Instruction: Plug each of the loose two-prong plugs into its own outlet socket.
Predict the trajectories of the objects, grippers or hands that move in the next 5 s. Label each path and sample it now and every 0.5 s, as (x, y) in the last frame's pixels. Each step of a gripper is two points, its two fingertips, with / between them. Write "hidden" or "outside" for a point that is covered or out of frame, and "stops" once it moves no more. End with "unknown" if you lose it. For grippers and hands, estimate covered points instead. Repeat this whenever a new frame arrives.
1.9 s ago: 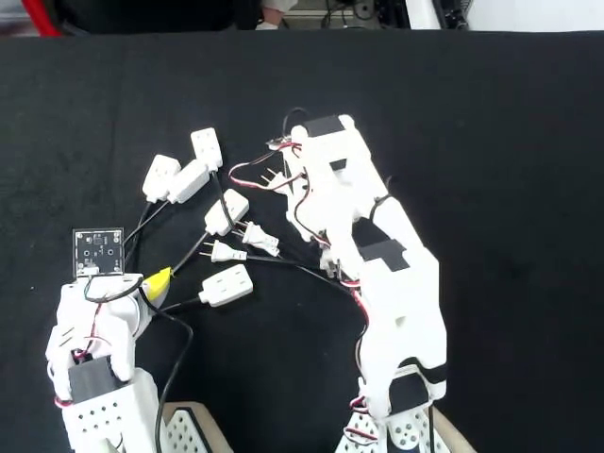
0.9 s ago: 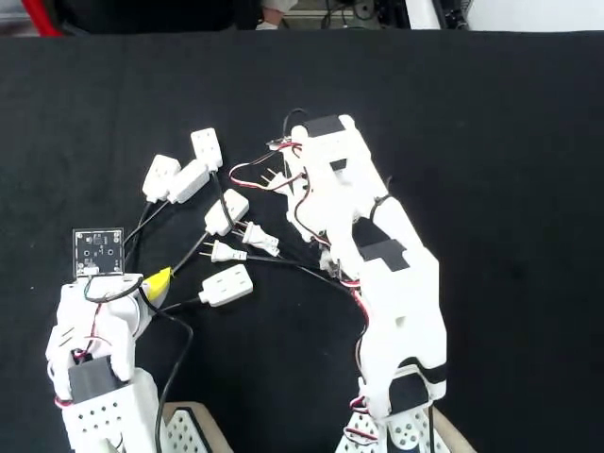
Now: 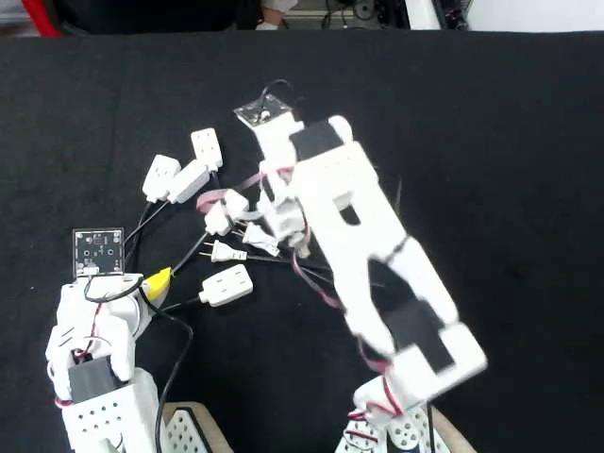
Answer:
white two-prong plug with black cord: (302, 245) (251, 210) (249, 224) (250, 230) (251, 236) (250, 238) (247, 238) (244, 240) (240, 253) (241, 258) (243, 263)
left gripper: (170, 268)/(165, 266) (199, 274)/(189, 268) (276, 345)/(224, 271) (256, 302)/(222, 259) (237, 259)/(221, 247) (232, 244)/(223, 239) (238, 249)/(226, 232) (240, 249)/(226, 226) (233, 228)/(211, 219) (206, 208)/(180, 207) (196, 202)/(169, 203)
right gripper: (294, 248)/(309, 242) (244, 218)/(259, 211) (242, 227)/(257, 221) (242, 236)/(258, 228) (243, 245)/(259, 235) (242, 247)/(258, 237) (238, 246)/(255, 237) (235, 248)/(251, 238) (230, 260)/(247, 249) (231, 265)/(248, 253) (233, 271)/(248, 255)

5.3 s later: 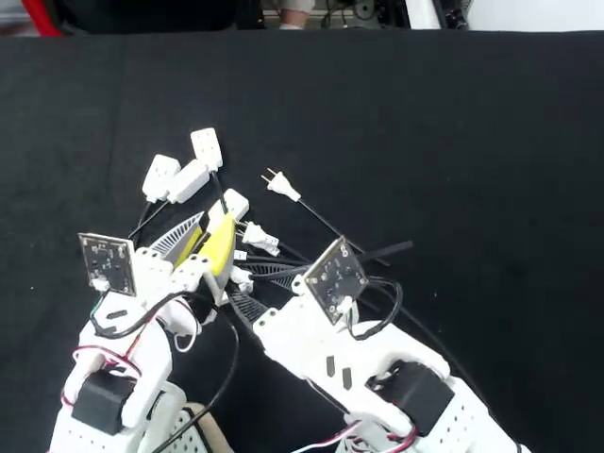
left gripper: (231, 211)/(204, 211) (237, 217)/(211, 215) (210, 225)/(188, 223) (161, 233)/(146, 233) (112, 242)/(104, 243) (88, 273)/(83, 272) (92, 290)/(88, 288) (100, 290)/(95, 287) stops
right gripper: (226, 286)/(240, 266) (230, 289)/(243, 268) (231, 289)/(245, 269) (231, 285)/(245, 268) (231, 282)/(245, 267) (235, 282)/(249, 269) (237, 284)/(251, 270) (235, 286)/(249, 272) (236, 290)/(250, 277) stops

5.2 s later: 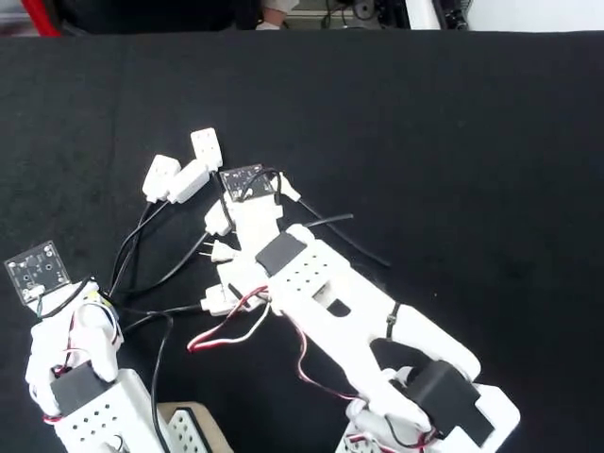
white two-prong plug with black cord: hidden hidden hidden hidden hidden (323, 289) (414, 300) (430, 303) (430, 303) (430, 303) hidden
white outlet socket with black cord: (228, 296) (228, 294) (226, 299) (225, 306) (238, 309) (301, 306) (391, 309) (408, 310) (408, 310) (408, 310) hidden
right gripper: (238, 293)/(252, 279) (239, 289)/(253, 276) (237, 293)/(251, 280) (238, 298)/(252, 284) (252, 298)/(266, 285) (321, 296)/(331, 282) (437, 308)/(433, 277) (487, 317)/(480, 283) (448, 320)/(449, 287) (410, 322)/(421, 292) (393, 315)/(415, 294)

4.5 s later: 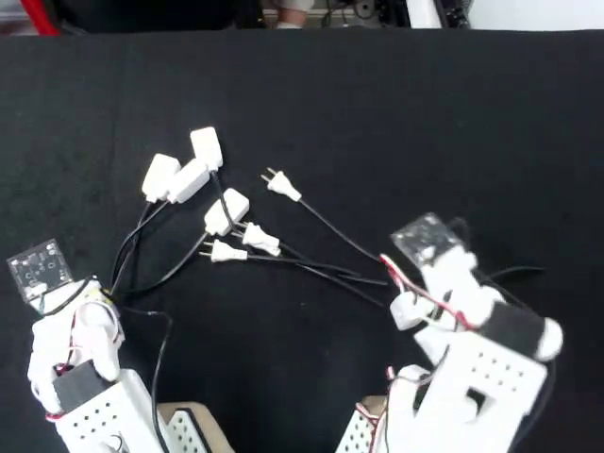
white two-prong plug with black cord: (430, 303) hidden hidden (413, 301) hidden hidden hidden hidden hidden hidden hidden
white outlet socket with black cord: (408, 310) hidden (391, 298) (393, 293) (383, 288) (390, 286) (392, 284) (414, 270) (501, 252) (580, 247) (566, 251)
white two-prong plug with black cord: (259, 238) (259, 238) (259, 238) (259, 238) (259, 238) (259, 238) (254, 235) (249, 230) stops
right gripper: (410, 322)/(421, 292) (393, 315)/(415, 294) (381, 304)/(405, 292) (390, 289)/(414, 277) (371, 277)/(406, 270) (377, 283)/(410, 278) (379, 285)/(408, 282) (401, 269)/(426, 270) (488, 249)/(513, 253) (565, 243)/(593, 252) (561, 207)/(596, 222)

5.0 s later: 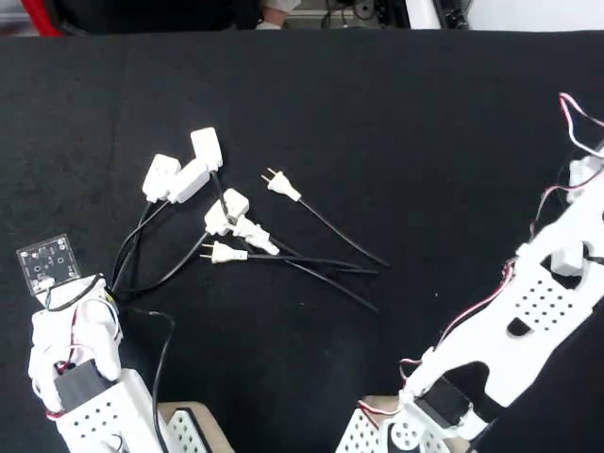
white two-prong plug with black cord: (282, 186) (282, 186) (282, 186) (283, 187) (281, 195) (276, 213) hidden hidden hidden hidden hidden
right gripper: (561, 207)/(596, 222) (411, 194)/(440, 193) (307, 200)/(320, 182) (293, 202)/(303, 184) (299, 206)/(307, 191) (316, 214)/(320, 203) (331, 214)/(337, 205) (346, 213)/(354, 205) (360, 212)/(372, 204) (368, 221)/(381, 213) (374, 232)/(388, 224)

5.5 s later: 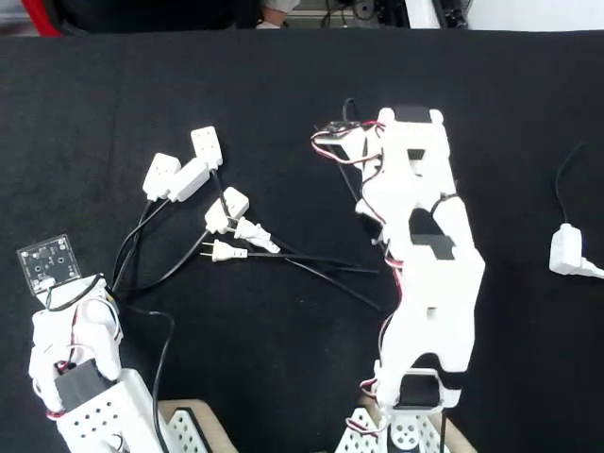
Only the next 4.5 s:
white two-prong plug with black cord: hidden hidden hidden (409, 256) (404, 255) (403, 254) (400, 253) (399, 253) (402, 236) (295, 193)
left gripper: (110, 293)/(106, 290) (110, 293)/(106, 290) (110, 293)/(106, 290) (110, 293)/(106, 290) (110, 293)/(106, 290) (110, 293)/(106, 290) (110, 293)/(106, 290) (110, 293)/(106, 290) (114, 288)/(109, 285) (141, 272)/(135, 269)
right gripper: (379, 243)/(394, 235) (382, 242)/(398, 233) (387, 242)/(402, 233) (401, 258)/(417, 250) (394, 257)/(411, 248) (394, 256)/(410, 247) (391, 255)/(407, 246) (391, 255)/(407, 246) (394, 240)/(410, 232) (287, 199)/(304, 192)

